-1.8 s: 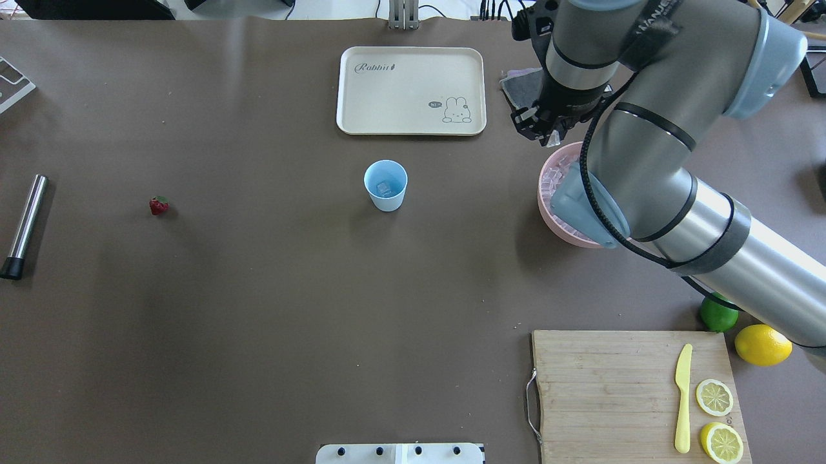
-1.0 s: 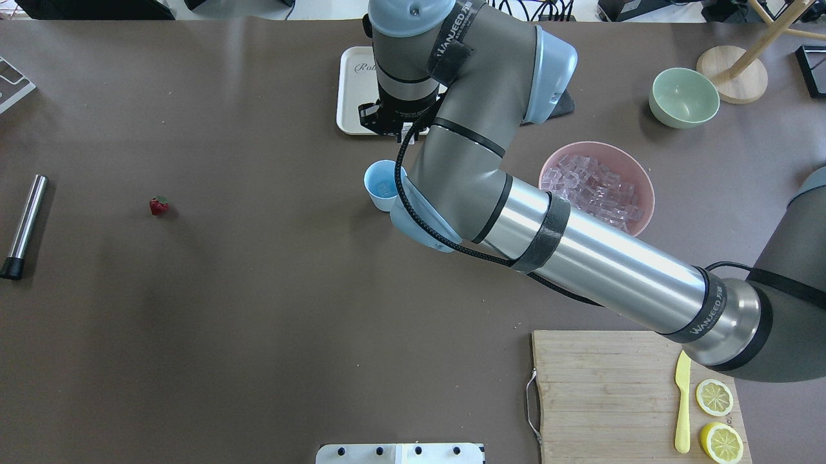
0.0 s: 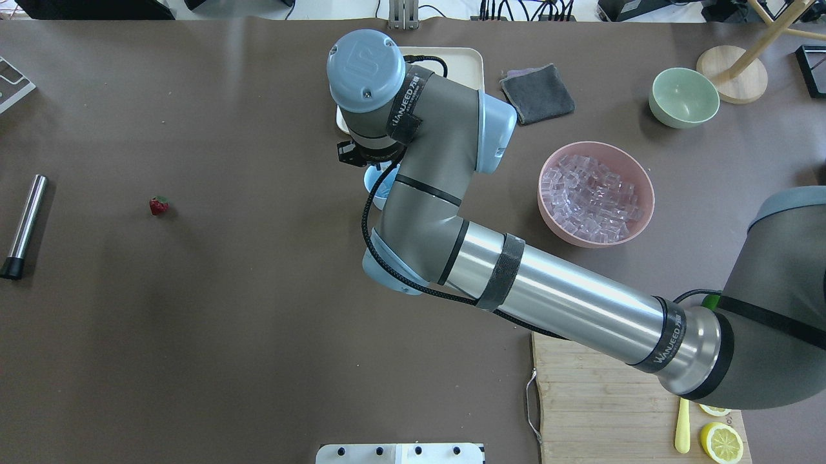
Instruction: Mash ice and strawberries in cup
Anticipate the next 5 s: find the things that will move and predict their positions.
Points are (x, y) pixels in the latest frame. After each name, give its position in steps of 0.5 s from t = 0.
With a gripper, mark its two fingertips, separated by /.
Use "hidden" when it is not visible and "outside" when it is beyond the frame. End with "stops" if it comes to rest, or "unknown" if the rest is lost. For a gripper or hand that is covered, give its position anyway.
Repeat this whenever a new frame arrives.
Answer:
clear ice cube: (386, 166) hidden hidden hidden hidden (386, 189) stops
robot's left gripper: outside outside outside outside outside outside/(8, 110) (51, 123)/(93, 139) (160, 170)/(199, 188) (152, 185)/(191, 202) (143, 186)/(182, 203) (148, 187)/(179, 201)
robot's right gripper: (381, 163)/(393, 161) (382, 183)/(393, 181) (381, 184)/(393, 182) (384, 180)/(398, 177) (372, 173)/(404, 167) (416, 124)/(452, 120) (574, 110)/(612, 102) (690, 107)/(730, 97) (725, 119)/(765, 108) stops

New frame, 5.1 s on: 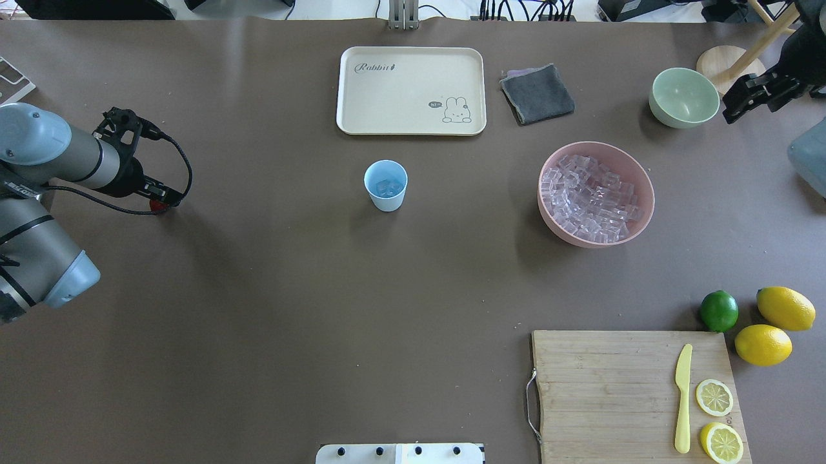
red strawberry: (159, 206) (159, 206) (156, 206) (154, 205) (156, 196) (197, 149) (274, 150) (348, 160) (385, 168) (387, 178) (385, 193)
robot's left gripper: (149, 188)/(179, 201) (148, 189)/(175, 201) (152, 193)/(173, 202) (158, 196)/(169, 201) (153, 188)/(165, 193) (195, 141)/(209, 145) (304, 139)/(320, 142) (372, 154)/(387, 156) (380, 156)/(394, 158) (383, 166)/(397, 168) (374, 163)/(414, 170)
robot's right gripper: (729, 117)/(769, 106) (725, 117)/(767, 107) (723, 119)/(764, 109) (722, 121)/(762, 111) (720, 123)/(761, 112) (718, 124)/(758, 114) stops

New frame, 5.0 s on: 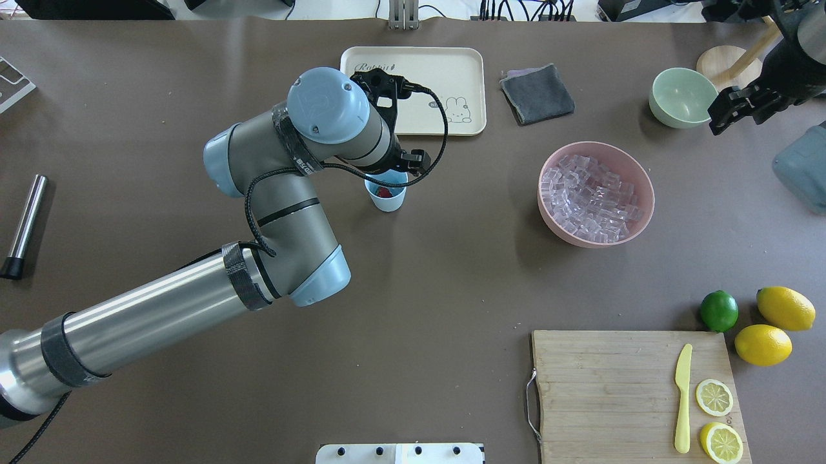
steel muddler with black tip: (25, 228) (25, 228) (25, 228) (25, 228) (25, 228) (25, 228) (25, 228) (25, 228) (25, 228) (28, 220) (43, 194)
robot's left gripper: (375, 165)/(413, 171) (309, 133)/(356, 138) (148, 79)/(197, 80) (34, 71)/(83, 71) outside/(46, 122) outside/(32, 161) outside/(30, 180) (7, 188)/(51, 191) (24, 193)/(57, 195) (40, 192)/(53, 193) (44, 166)/(57, 167)
robot's right gripper: (715, 129)/(755, 118) (714, 128)/(755, 117) (712, 128)/(752, 117) (699, 132)/(742, 118) (694, 122)/(745, 105) (704, 111)/(754, 99) (748, 118)/(798, 105) (774, 122)/(825, 109) stops

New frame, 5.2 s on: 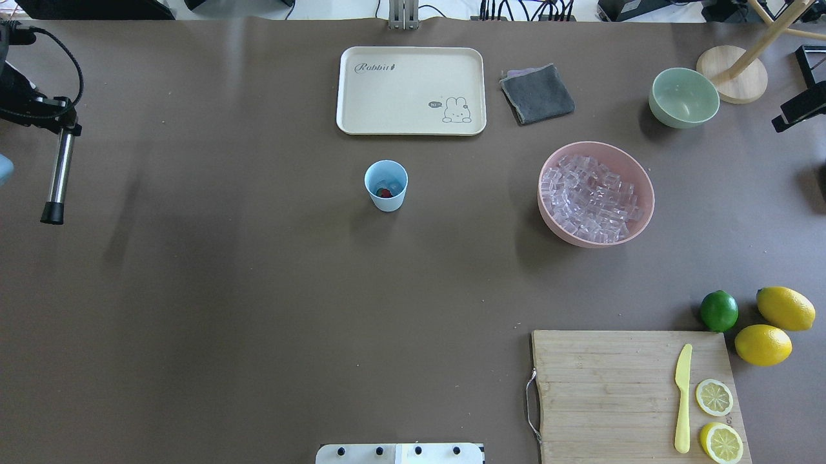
steel muddler with black tip: (61, 165) (121, 130) (227, 123) (337, 120) (384, 114) (384, 112) (382, 114) (383, 119) (385, 129) stops
robot's left gripper: (63, 135)/(76, 135) (156, 84)/(170, 83) (265, 76)/(280, 75) (338, 67)/(355, 66) (379, 63)/(397, 63) (372, 60)/(389, 61) (369, 67)/(386, 69) (368, 75)/(384, 77) (373, 87)/(389, 88) (382, 75)/(399, 77) (382, 61)/(399, 63)
robot's right gripper: (778, 126)/outside (774, 126)/(824, 114) (791, 141)/outside (824, 152)/outside outside outside stops

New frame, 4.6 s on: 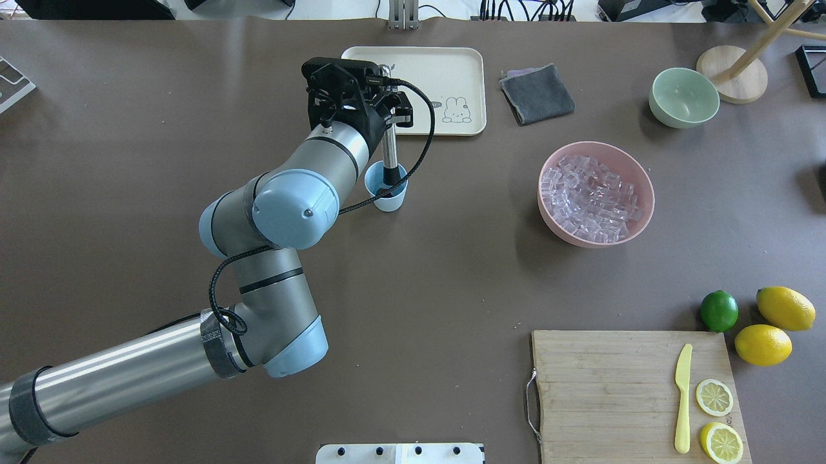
steel muddler with black tip: (388, 126) (386, 126) (384, 125) (387, 136) (373, 83) (286, 74) (173, 107) (61, 151) (17, 189) (21, 207) (29, 216)
robot's left gripper: (383, 71)/(400, 73) (382, 63)/(398, 65) (374, 84)/(390, 86) (378, 96)/(393, 98) (366, 36)/(383, 38) (279, 13)/(294, 14) (146, 53)/(160, 52) (55, 110)/(69, 109) (10, 153)/(24, 152) (24, 170)/(37, 170) (21, 173)/(45, 174)

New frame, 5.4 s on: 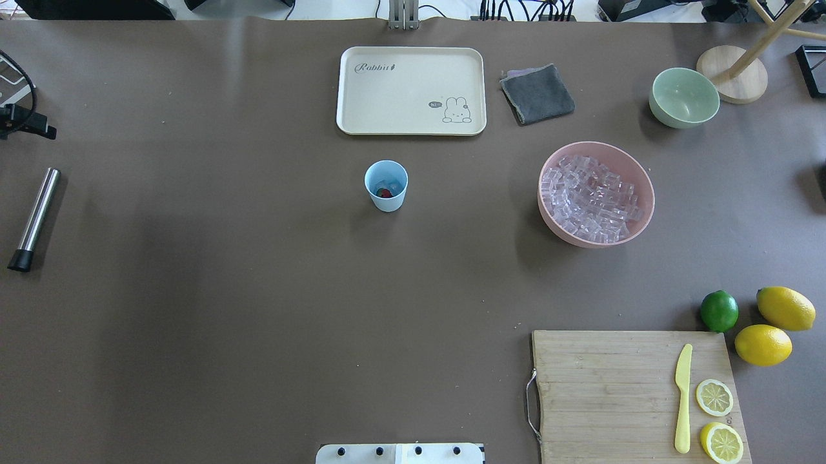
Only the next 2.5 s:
robot's left gripper: (8, 133)/(52, 134) outside/(22, 72) outside outside outside outside

